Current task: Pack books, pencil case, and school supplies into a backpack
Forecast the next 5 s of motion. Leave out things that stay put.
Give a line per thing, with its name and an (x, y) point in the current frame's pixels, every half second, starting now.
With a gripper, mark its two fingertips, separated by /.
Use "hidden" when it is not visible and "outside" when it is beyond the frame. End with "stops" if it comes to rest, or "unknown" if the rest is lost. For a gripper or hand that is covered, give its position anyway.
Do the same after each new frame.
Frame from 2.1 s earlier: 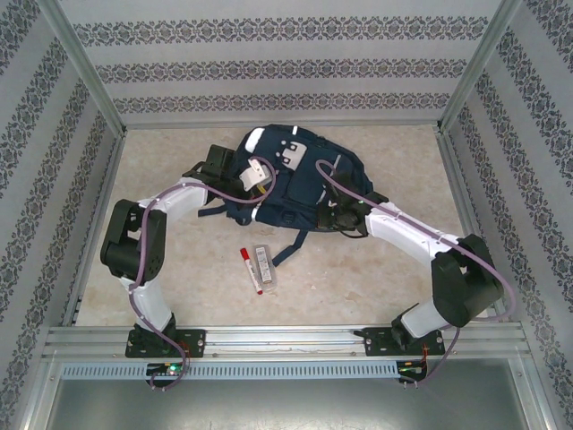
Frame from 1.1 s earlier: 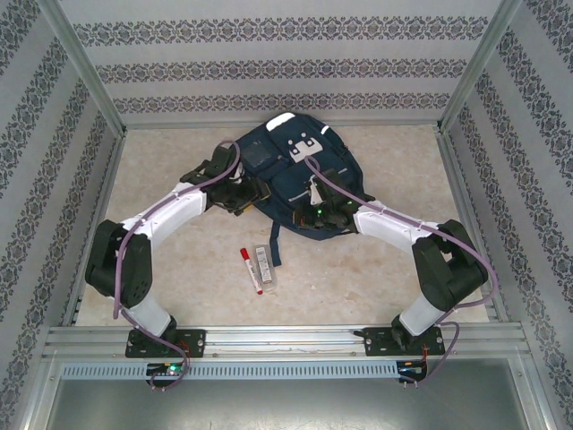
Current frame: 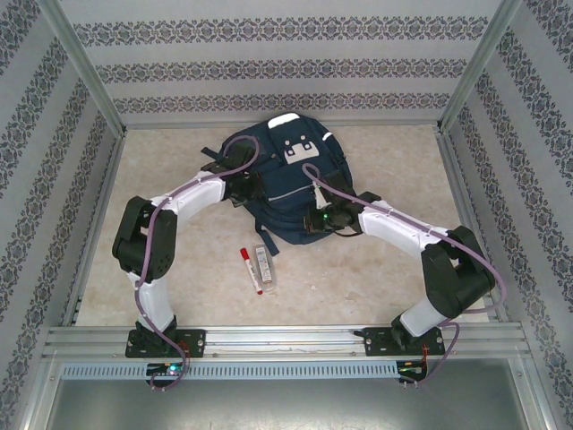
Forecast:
navy blue backpack: (291, 177) (303, 171) (302, 183) stops
robot's left gripper: (259, 193)/(260, 193) (261, 177)/(261, 177) (237, 177)/(248, 170) (259, 216)/(273, 209) (259, 220)/(272, 212) (257, 216)/(260, 215) (249, 206)/(251, 205) (242, 204)/(254, 198) (251, 234)/(265, 226) (256, 234)/(270, 225) (260, 227)/(261, 227)
robot's right gripper: (307, 223)/(307, 223) (307, 213)/(307, 213) (289, 227)/(289, 227) (286, 233)/(289, 233) (285, 241)/(290, 240) (296, 238)/(296, 238) (320, 232)/(321, 232) (285, 216)/(294, 215) (284, 227)/(293, 225) (289, 229)/(289, 229) (305, 227)/(305, 227)

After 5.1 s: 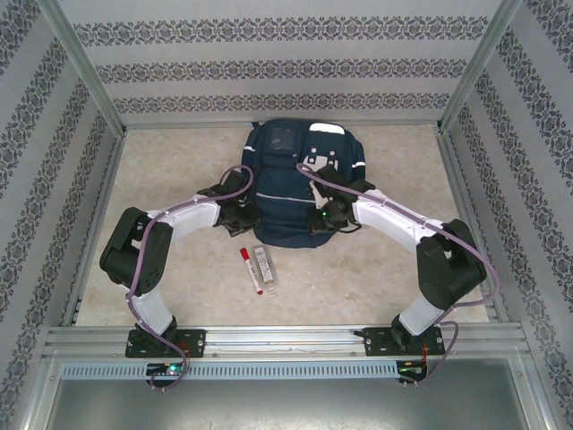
navy blue backpack: (302, 181) (297, 175) (295, 175) (295, 176) (295, 176) (294, 176) (292, 177) (291, 181) (289, 184) stops
robot's left gripper: (258, 225)/(258, 225) (237, 203)/(238, 203) (234, 192)/(249, 187) (281, 201)/(287, 214) (286, 198)/(288, 213) (284, 207)/(284, 207) (282, 209)/(282, 209) (280, 210)/(280, 211) (275, 216)/(275, 216) (275, 213)/(275, 222) (278, 200)/(277, 215)
robot's right gripper: (312, 226)/(312, 226) (328, 212)/(328, 212) (311, 211)/(311, 211) (308, 208)/(308, 208) (307, 206)/(307, 206) (305, 205)/(305, 205) (322, 199)/(322, 199) (340, 183)/(340, 183) (346, 181)/(357, 182) (316, 196)/(323, 191) (314, 208)/(317, 198)

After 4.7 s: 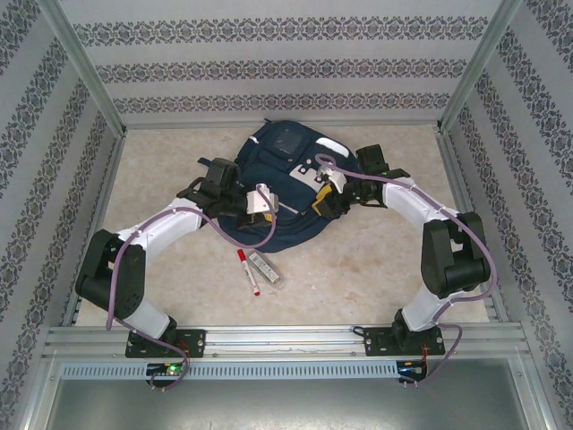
navy blue backpack: (289, 185) (289, 185) (289, 185) (289, 184) (289, 185) (288, 185) (288, 185) (288, 185) (292, 182) (302, 175) (301, 173)
robot's left gripper: (278, 207)/(278, 218) (277, 200)/(274, 216) (270, 204)/(265, 222) (266, 213)/(266, 213) (269, 204)/(269, 204) (270, 203)/(270, 204) (270, 204)/(269, 204) (270, 202)/(270, 202) (277, 193)/(277, 193) (285, 185)/(287, 188) (271, 178)/(280, 184)
robot's right gripper: (313, 205)/(317, 197) (316, 210)/(319, 197) (317, 207)/(320, 194) (319, 221)/(320, 207) (315, 214)/(318, 202) (312, 213)/(315, 200) (310, 216)/(312, 205) (311, 210)/(311, 210) (304, 206)/(304, 206) (297, 203)/(297, 203) (287, 208)/(290, 211)

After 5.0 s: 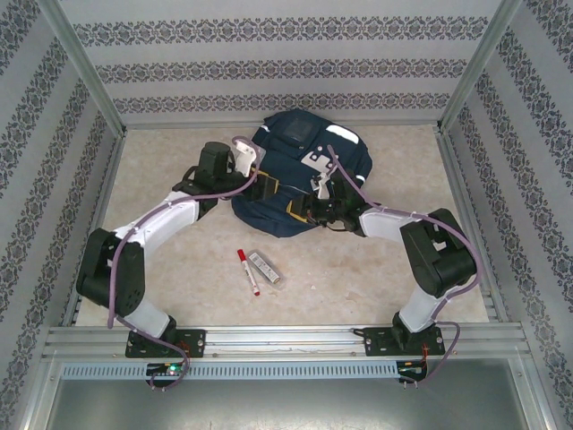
navy blue backpack: (301, 173) (300, 173) (299, 173) (299, 173) (299, 175) (299, 179) (300, 180) (301, 180) (302, 181) (305, 182) (307, 183)
robot's left gripper: (271, 178)/(280, 184) (285, 206)/(296, 209) (291, 209)/(303, 214) (290, 216)/(297, 220) (296, 218)/(296, 218) (296, 219)/(296, 219) (296, 216)/(296, 216) (269, 204)/(269, 204) (273, 202)/(273, 202) (279, 204)/(279, 204) (264, 196)/(264, 196)
robot's right gripper: (287, 208)/(290, 211) (311, 203)/(325, 203) (336, 182)/(366, 172) (327, 181)/(354, 169) (310, 210)/(317, 187) (304, 214)/(306, 190) (303, 214)/(303, 199) (307, 203)/(307, 203) (303, 211)/(305, 194) (298, 205)/(299, 202) (316, 206)/(319, 191)

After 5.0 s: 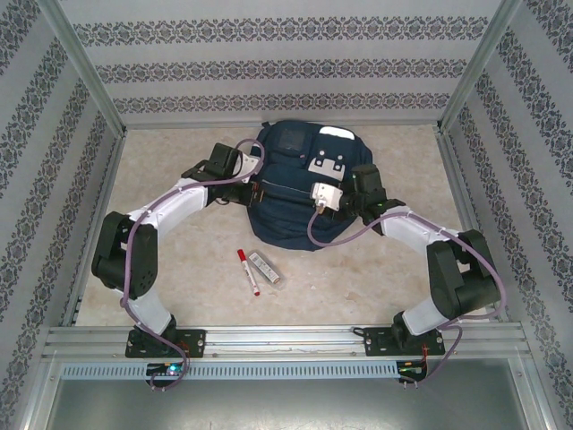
navy blue backpack: (307, 183) (313, 185) (319, 188) (324, 190) stops
robot's left gripper: (263, 196)/(264, 196) (287, 204)/(287, 204) (274, 195)/(274, 195) (259, 179)/(262, 179) (280, 196)/(282, 205) (292, 207)/(293, 216) (298, 209)/(300, 219) (295, 206)/(297, 215) (298, 198)/(300, 210) (303, 208)/(303, 209) (296, 192)/(297, 195)
robot's right gripper: (316, 205)/(319, 191) (286, 203)/(290, 192) (301, 199)/(301, 198) (316, 205)/(316, 204) stops

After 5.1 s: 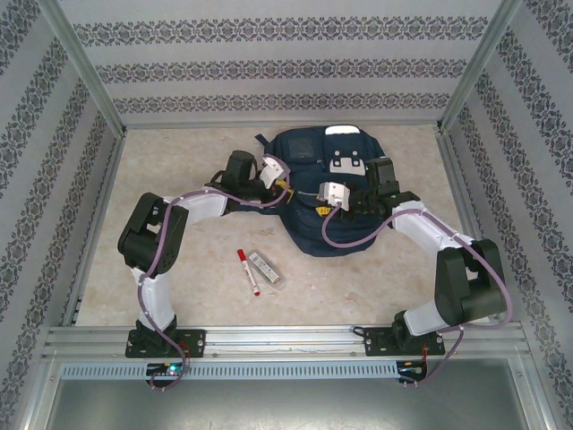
white marker with red cap: (249, 272) (249, 272) (249, 272) (250, 272) (253, 271) (259, 267) (255, 270) (255, 270) (260, 267) (251, 271) (251, 271)
clear plastic case with label: (266, 270) (266, 270) (266, 270) (268, 268) (272, 264) (297, 230) (358, 193) (382, 199) (375, 205) (356, 212) (340, 212)
robot's left gripper: (292, 188)/(295, 193) (265, 187)/(272, 195) (212, 220)/(230, 220) (200, 242)/(219, 240) (208, 241)/(226, 239) (241, 208)/(253, 215) (311, 197)/(315, 216) (321, 205)/(322, 227) (322, 192)/(322, 192) (331, 188)/(332, 188) (331, 192)/(331, 193)
robot's right gripper: (316, 208)/(317, 198) (314, 183)/(336, 163) (274, 245)/(299, 232) (263, 290)/(281, 267) (271, 284)/(281, 273) (292, 244)/(304, 236) (358, 205)/(370, 206) (370, 209)/(381, 213) (363, 213)/(372, 219) (344, 216)/(351, 224) (335, 214)/(338, 224)

